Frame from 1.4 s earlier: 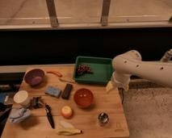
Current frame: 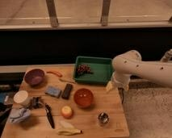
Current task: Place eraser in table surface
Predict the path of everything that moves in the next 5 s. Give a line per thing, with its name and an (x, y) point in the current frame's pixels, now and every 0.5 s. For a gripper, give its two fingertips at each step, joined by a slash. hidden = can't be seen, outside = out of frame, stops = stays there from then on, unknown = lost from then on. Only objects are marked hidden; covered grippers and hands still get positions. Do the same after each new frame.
robot's right gripper: (107, 91)/(123, 89) (107, 91)/(124, 89) (106, 87)/(122, 85) (93, 78)/(107, 75) (77, 76)/(92, 73) (75, 77)/(90, 73) (67, 83)/(81, 76) (56, 93)/(69, 85) (59, 91)/(72, 84) (62, 92)/(74, 85) (61, 91)/(74, 85)

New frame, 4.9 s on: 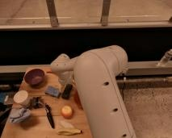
black eraser: (67, 91) (67, 91) (68, 92) (68, 92) (69, 85) (71, 79) (73, 77) (72, 81) (71, 86) (70, 91) (70, 93)
robot's right gripper: (62, 91)/(74, 85) (63, 91)/(76, 86) (64, 92)/(76, 88) (65, 91)/(70, 89) (68, 86)/(69, 85) (71, 76)/(72, 76) (72, 74)/(73, 74) (72, 77)/(73, 77) (70, 86)/(71, 86) (64, 92)/(74, 89) (61, 93)/(76, 88)

